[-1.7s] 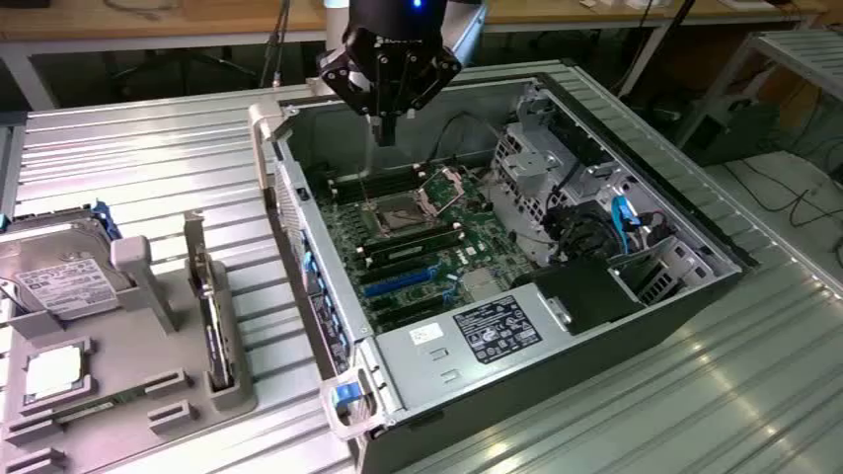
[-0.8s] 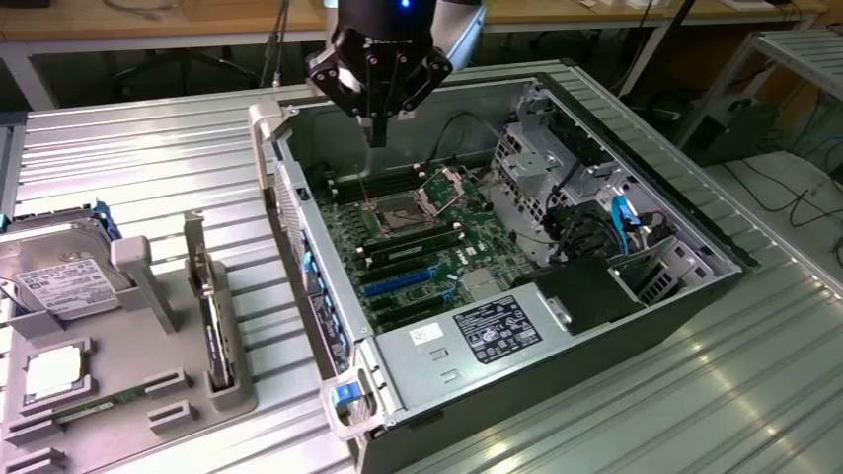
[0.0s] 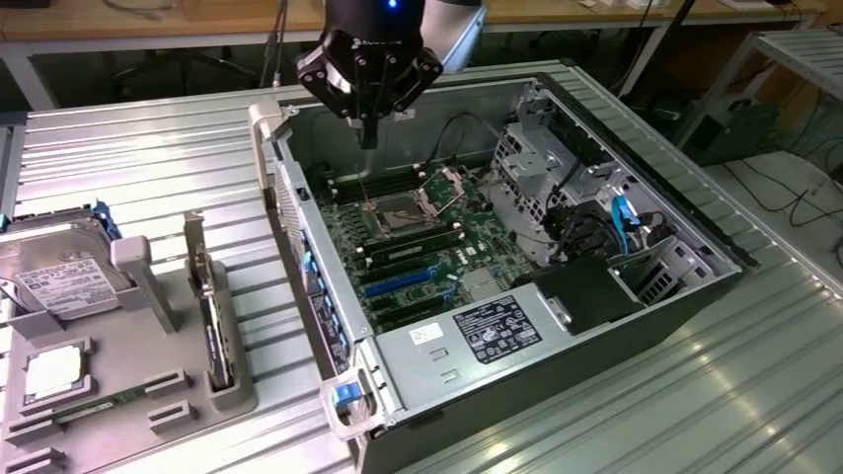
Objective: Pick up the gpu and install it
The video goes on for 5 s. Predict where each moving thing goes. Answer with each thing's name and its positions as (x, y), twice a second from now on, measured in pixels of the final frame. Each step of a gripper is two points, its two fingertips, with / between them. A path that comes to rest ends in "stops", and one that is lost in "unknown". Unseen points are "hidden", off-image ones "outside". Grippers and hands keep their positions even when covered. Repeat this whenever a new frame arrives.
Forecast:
gripper: (368, 142)/(368, 142) (361, 143)/(361, 143) (354, 145)/(353, 145) (350, 146)/(350, 146) (346, 146)/(346, 146) (342, 147)/(341, 147) (337, 148)/(336, 149) (332, 150)/(332, 150) (327, 151)/(327, 151) (322, 152)/(322, 152) (317, 153)/(317, 153)

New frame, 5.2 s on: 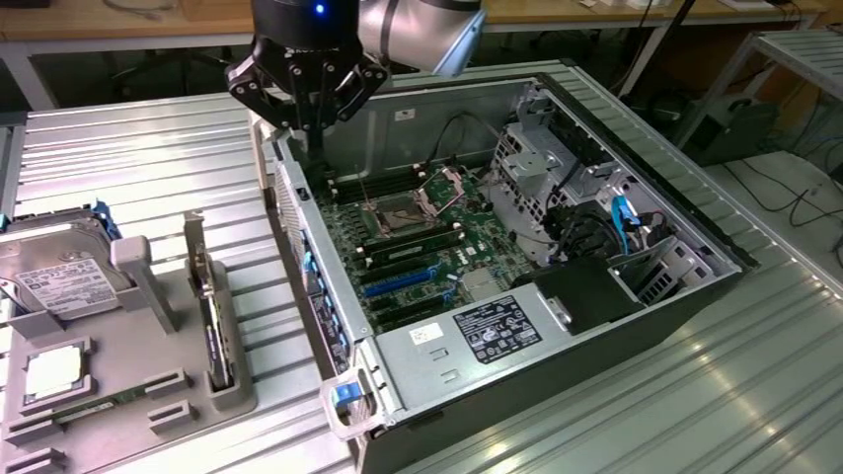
gripper: (315, 153)/(314, 154) (310, 155)/(310, 155) (305, 156)/(304, 156) (299, 158)/(298, 158) (291, 160)/(291, 160) (284, 163)/(283, 163) (277, 167)/(276, 168) (273, 176)/(273, 176) (263, 187)/(262, 187) (251, 198)/(250, 198) (236, 207)/(235, 207)

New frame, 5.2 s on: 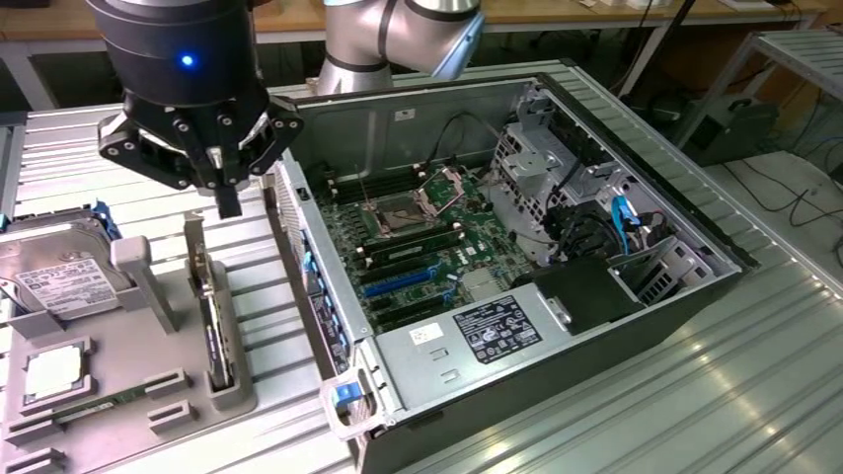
gripper: (230, 210)/(230, 210) (218, 218)/(217, 218) (204, 225)/(203, 225) (191, 228)/(190, 228) (181, 229)/(180, 230) (176, 224)/(175, 224) (174, 223)/(173, 224) (174, 223)/(173, 224) (174, 223)/(173, 224) (185, 221)/(162, 226) (200, 216)/(144, 228)

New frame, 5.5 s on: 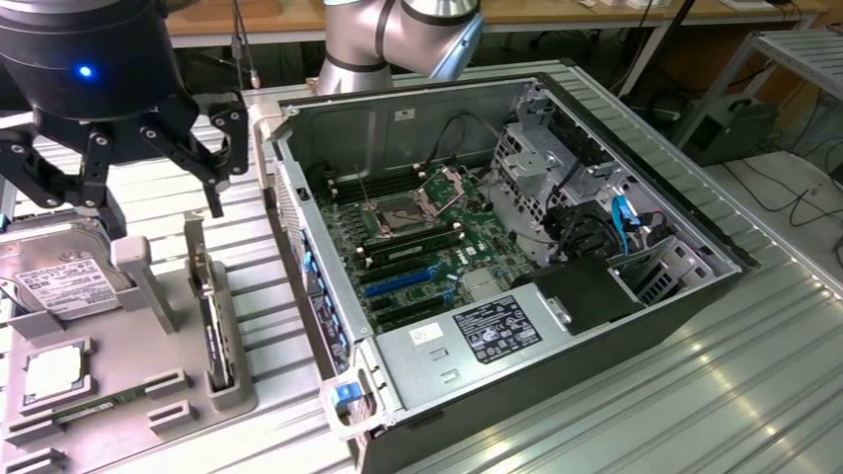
gripper: (211, 212)/(130, 229) (212, 216)/(126, 234) (213, 220)/(128, 238) (214, 224)/(130, 242) (216, 228)/(133, 247) (217, 233)/(135, 252) (218, 238)/(138, 257) (221, 245)/(142, 264) (223, 250)/(145, 269) (225, 256)/(147, 275) (226, 261)/(149, 281)

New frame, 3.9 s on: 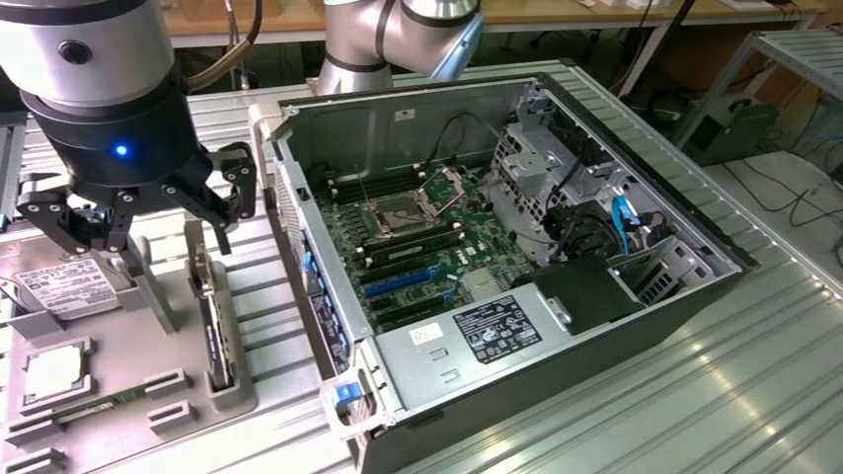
gripper: (222, 249)/(144, 268) (224, 255)/(147, 275) (226, 260)/(149, 280) (227, 266)/(151, 285) (229, 272)/(155, 291) (232, 277)/(158, 296) (233, 281)/(161, 300) (234, 285)/(163, 305) (236, 289)/(165, 309) (237, 293)/(167, 312) (238, 296)/(169, 316)

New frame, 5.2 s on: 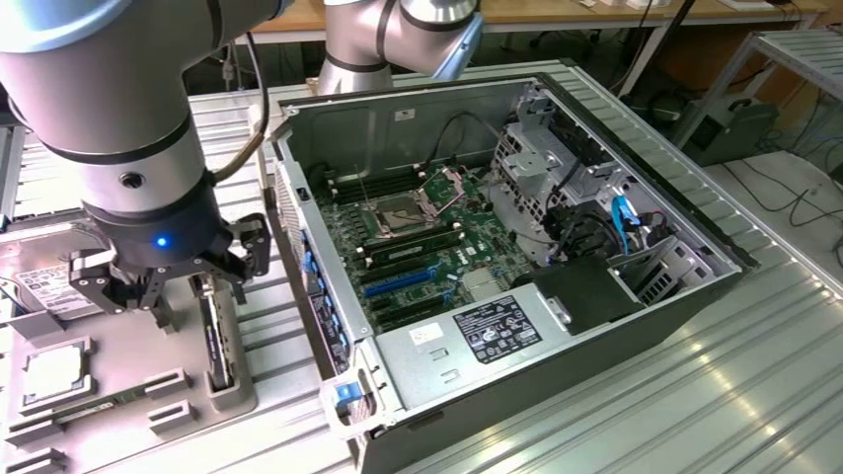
gripper: (238, 297)/(170, 317) (240, 302)/(172, 321) (241, 307)/(174, 327) (243, 312)/(177, 331) (245, 317)/(181, 336) (246, 321)/(183, 340) (246, 321)/(183, 340) (247, 320)/(184, 338) (247, 320)/(184, 338) (238, 324)/(195, 336) (235, 326)/(199, 336)

